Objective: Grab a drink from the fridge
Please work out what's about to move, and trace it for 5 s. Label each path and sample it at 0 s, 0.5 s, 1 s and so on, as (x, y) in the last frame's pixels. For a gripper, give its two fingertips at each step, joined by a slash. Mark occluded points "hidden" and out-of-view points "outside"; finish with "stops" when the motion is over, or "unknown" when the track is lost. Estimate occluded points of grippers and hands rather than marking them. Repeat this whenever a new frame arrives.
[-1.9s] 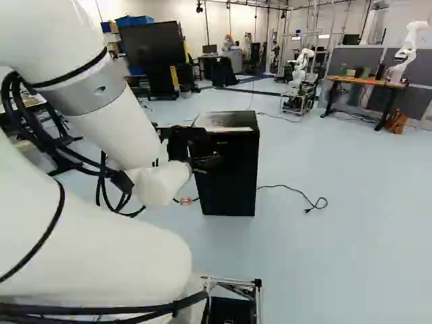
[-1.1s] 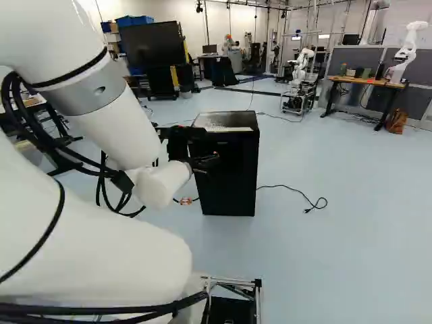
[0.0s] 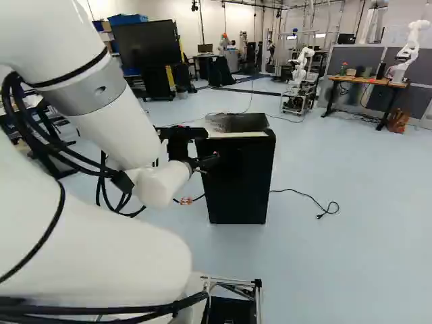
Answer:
black mini fridge door: (236, 179) (244, 180) (252, 181) (258, 182) stops

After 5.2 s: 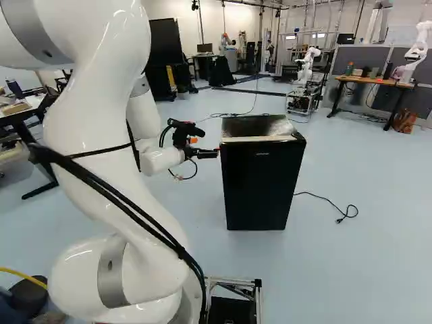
black mini fridge door: (261, 184) (261, 184) (261, 184) (261, 184) (261, 184) (261, 184) (261, 184) (261, 184) (262, 188) (264, 195) (267, 200)
black gripper with orange fingertips: (197, 140)/(219, 150) (203, 141)/(223, 154) (210, 143)/(227, 158) (213, 145)/(228, 160) (215, 145)/(229, 160) (216, 144)/(230, 159) (218, 143)/(232, 159) (221, 143)/(234, 159) (225, 147)/(238, 165) (231, 155)/(244, 173) (237, 162)/(250, 182)

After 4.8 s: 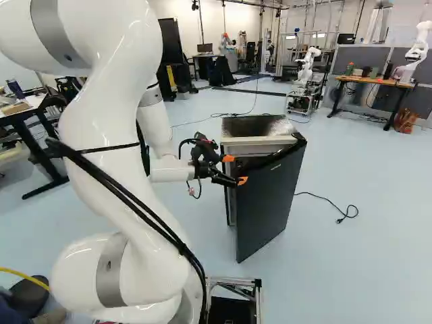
black mini fridge door: (267, 199) (268, 201) (270, 204) (275, 208) (281, 211) (287, 213) (293, 216) (294, 216) (296, 216) (301, 217) (310, 216)
black gripper with orange fingertips: (235, 159)/(248, 178) (241, 167)/(254, 188) (249, 175)/(262, 200) (261, 183)/(272, 213) (273, 189)/(281, 222) (285, 194)/(290, 231) (297, 199)/(299, 239) (303, 201)/(303, 241) (307, 198)/(306, 237) (316, 194)/(313, 231) (331, 192)/(326, 228)

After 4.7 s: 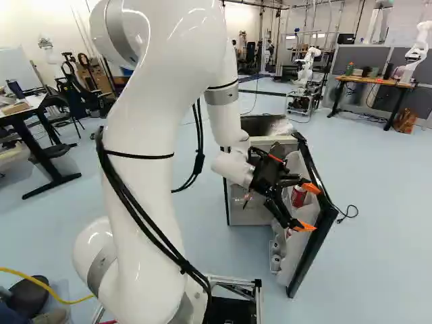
black mini fridge door: (304, 217) (313, 216) (322, 216) (326, 215) stops
black gripper with orange fingertips: (321, 192)/(317, 229) (338, 191)/(332, 228) (356, 190)/(347, 226) (350, 184)/(349, 220) (339, 177)/(348, 212) (319, 167)/(336, 198) (297, 158)/(321, 183) (281, 156)/(307, 174) (262, 158)/(292, 169) (251, 161)/(280, 168) (243, 164)/(272, 169)

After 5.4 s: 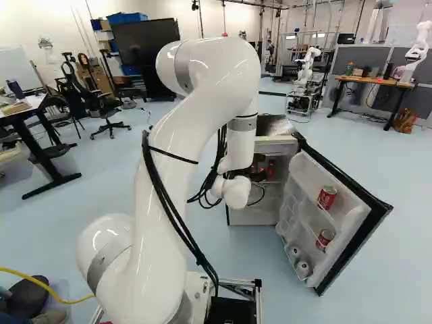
black gripper with orange fingertips: (238, 167)/(265, 170) (239, 168)/(265, 172) (240, 170)/(265, 173) (241, 171)/(265, 174) (241, 172)/(265, 174) (242, 172)/(265, 175) (243, 171)/(265, 174) (244, 172)/(266, 174) stops

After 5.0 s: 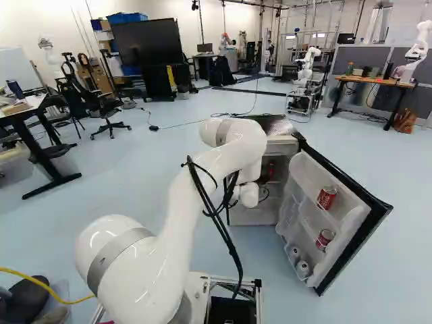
black gripper with orange fingertips: (247, 172)/(268, 175) (248, 172)/(265, 174) (249, 172)/(260, 173) (249, 171)/(260, 173) stops

